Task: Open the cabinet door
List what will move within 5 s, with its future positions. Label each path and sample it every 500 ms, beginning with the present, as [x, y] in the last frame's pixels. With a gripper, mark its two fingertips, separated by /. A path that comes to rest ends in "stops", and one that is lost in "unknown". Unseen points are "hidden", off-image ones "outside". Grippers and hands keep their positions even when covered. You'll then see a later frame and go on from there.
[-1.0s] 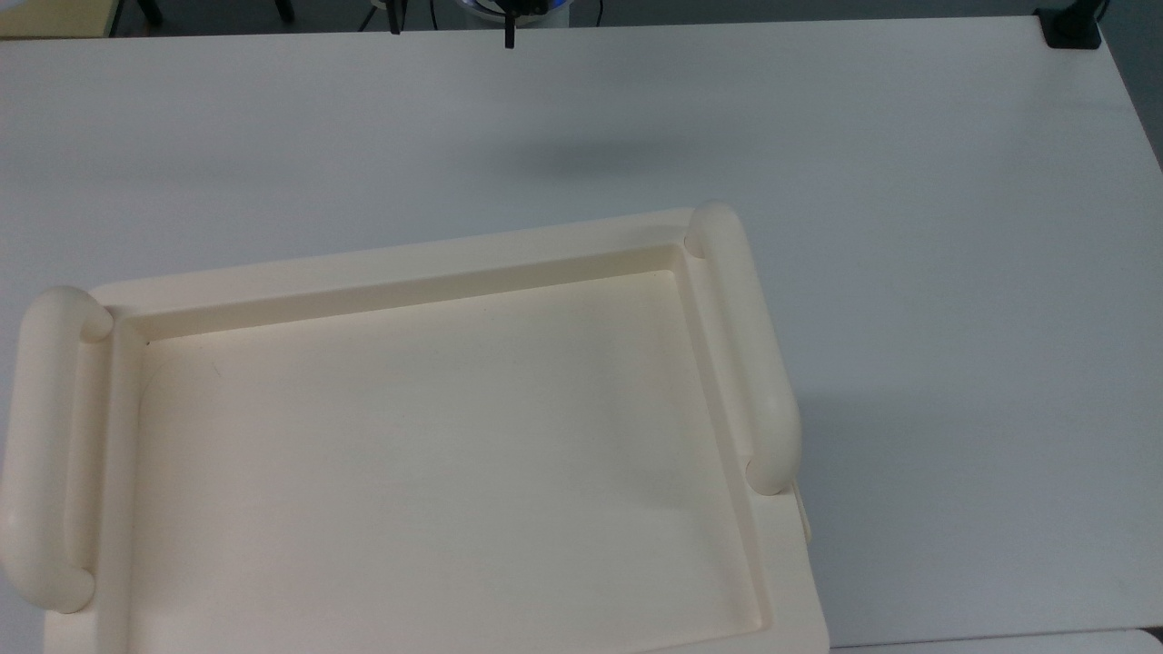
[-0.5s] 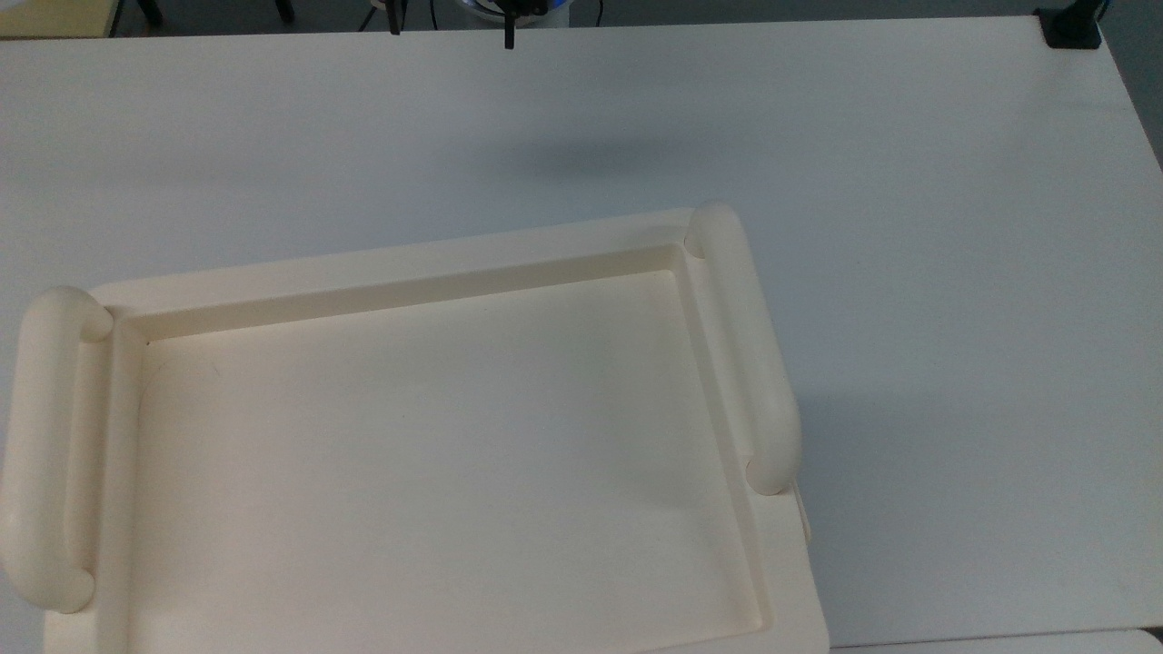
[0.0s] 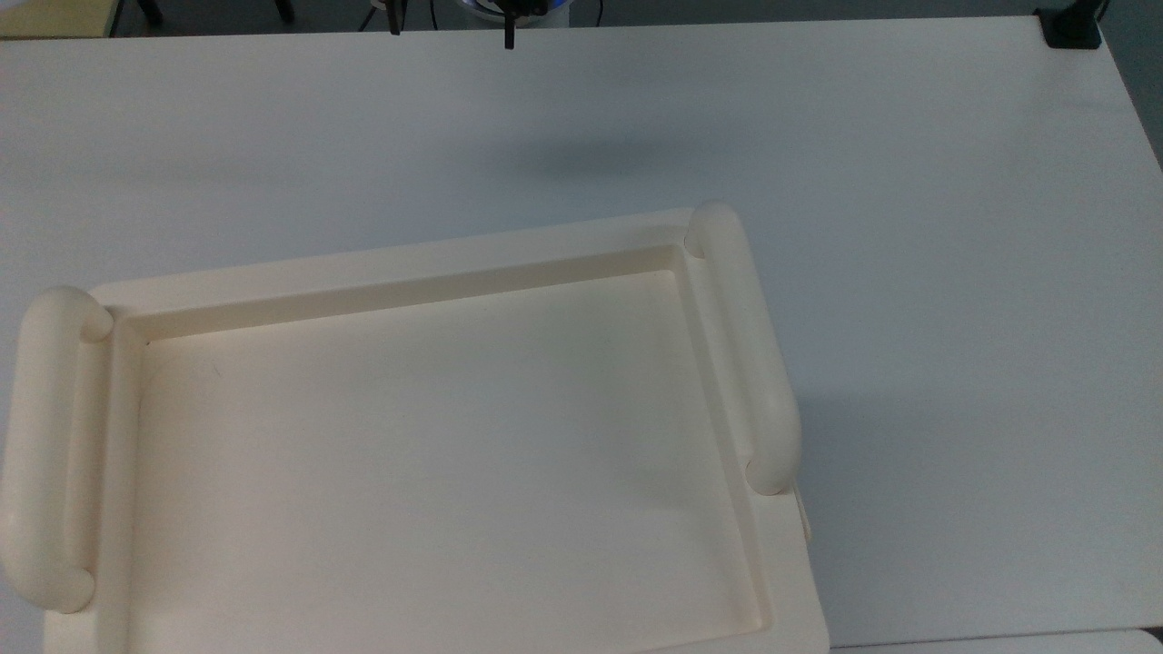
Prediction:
gripper: [405, 31]/[508, 44] [406, 34]/[509, 44] [415, 49]/[521, 47] [438, 109]/[546, 105] [467, 209]/[580, 205] [551, 295]/[609, 291] [578, 294]/[618, 291] [589, 293]/[626, 290] [590, 301]/[625, 298] [599, 303]/[617, 302] [594, 285]/[612, 284]

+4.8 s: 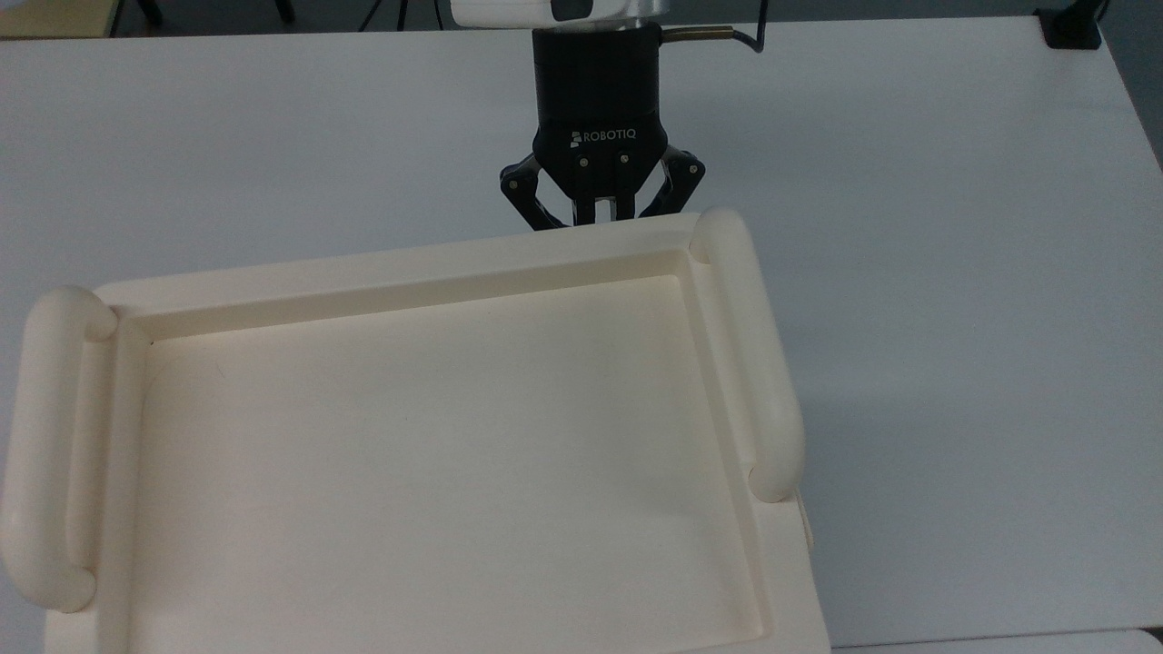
cream cabinet door: hidden [436, 291] [434, 286] [433, 283] [433, 283] [433, 284] [424, 277] [362, 234] [254, 193] [211, 195] [220, 195]
gripper: [598, 303]/[617, 301] [563, 232]/[599, 230] [475, 118]/[572, 115] [519, 121]/[630, 113] [617, 176]/[738, 160] [652, 208]/[774, 189] [607, 241]/[730, 227] [510, 167]/[628, 158] [272, 111]/[398, 111] [272, 101]/[392, 100] [288, 96]/[402, 93]

